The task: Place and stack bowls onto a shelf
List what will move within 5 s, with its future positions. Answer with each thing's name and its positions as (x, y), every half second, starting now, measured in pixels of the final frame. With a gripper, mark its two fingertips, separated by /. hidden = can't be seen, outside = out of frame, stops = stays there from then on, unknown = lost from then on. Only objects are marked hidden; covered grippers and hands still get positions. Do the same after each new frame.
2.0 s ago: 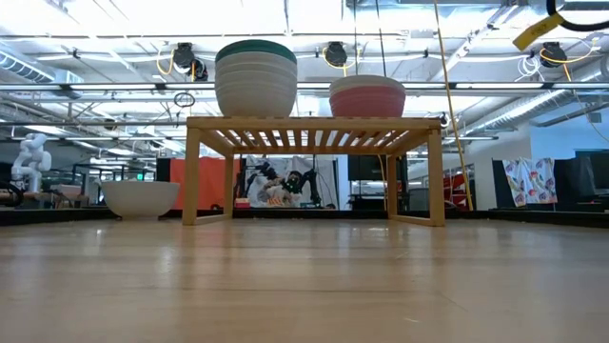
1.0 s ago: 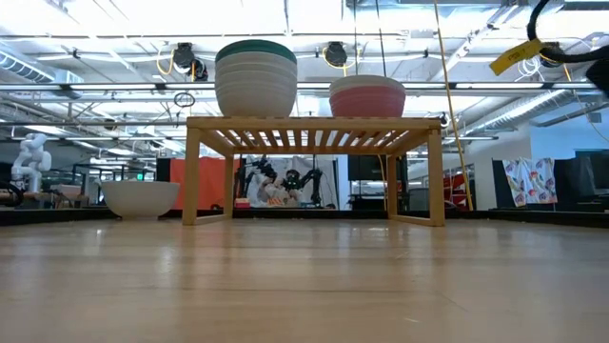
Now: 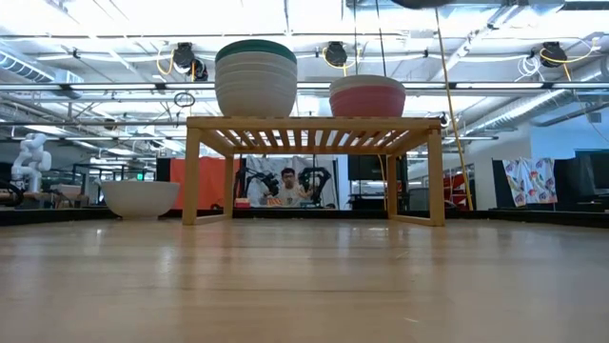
blue-gray bowl: (422, 0) (388, 2) (352, 21) (359, 39) (365, 58) (372, 76) (367, 87) stops
robot's right gripper: outside outside (352, 27)/(352, 27) (357, 69)/(357, 69) (373, 79)/(373, 79) (372, 92)/(372, 92) (368, 110)/(368, 110) (368, 111)/(369, 113) (369, 96)/(371, 99) (361, 66)/(362, 67) (358, 74)/(358, 74)

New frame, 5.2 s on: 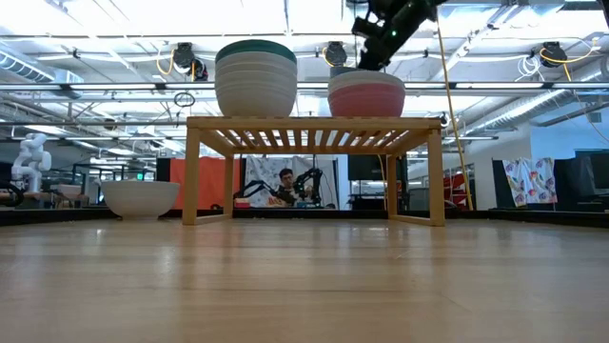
robot's left gripper: outside outside outside outside (168, 61)/(174, 60) (164, 112)/(171, 111) (161, 142)/(168, 140) (154, 150)/(161, 149) (140, 149)/(143, 148) (123, 169)/(127, 169) (128, 176)/(130, 177)
robot's right gripper: (353, 85)/(353, 85) (349, 98)/(349, 98) (374, 12)/(374, 12) outside outside outside outside stops

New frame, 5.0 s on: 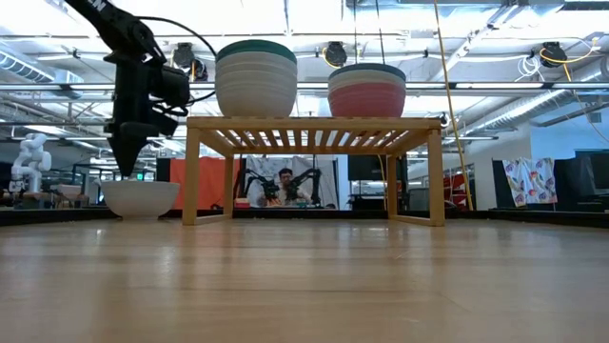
white bowl: (140, 198) (145, 197) (149, 198) (149, 198) (150, 198) (147, 198) (143, 172) (148, 107) (177, 42) (234, 14) (281, 5)
robot's left gripper: (128, 176)/(130, 177) (118, 185)/(120, 187) (137, 179)/(137, 180) (137, 176)/(136, 178) (138, 187)/(137, 188) (145, 202)/(144, 204) (142, 199)/(142, 199) (145, 133)/(145, 133) (184, 22)/(184, 22) (247, 7)/(247, 7) outside

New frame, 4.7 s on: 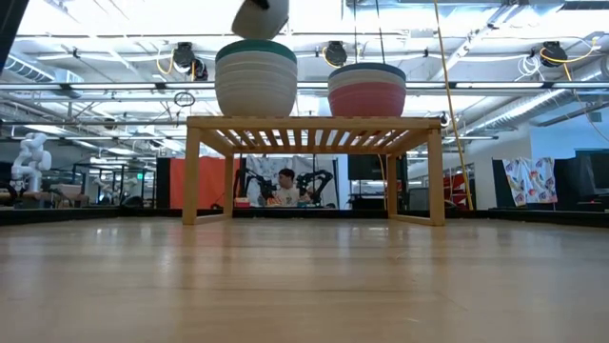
white bowl: (261, 13) (294, 0) (339, 2) (334, 3) (307, 3) (300, 2) (297, 0) (293, 0) (289, 1) (294, 1) (295, 0)
robot's left gripper: (267, 7)/(267, 7) outside outside outside outside outside outside outside outside outside outside

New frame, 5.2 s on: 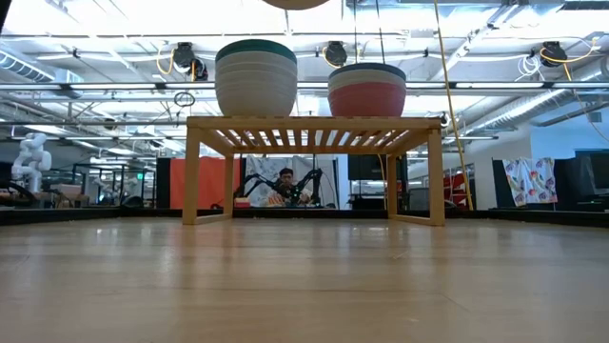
white bowl: (295, 0) (302, 6) (334, 8) (355, 18) (360, 40) (365, 62) (367, 71) stops
robot's right gripper: outside outside outside (379, 3)/(379, 3) (386, 42)/(386, 42) (386, 68)/(386, 68) (383, 63)/(380, 66) (363, 12)/(361, 14) (330, 19)/(330, 19) (323, 62)/(323, 62) (322, 66)/(322, 66)

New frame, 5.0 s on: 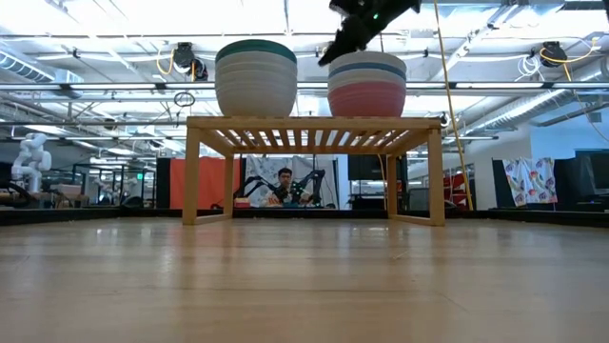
robot's right gripper: (322, 66)/(322, 66) outside outside outside outside outside outside outside outside (490, 9)/(490, 9) (472, 49)/(472, 49)

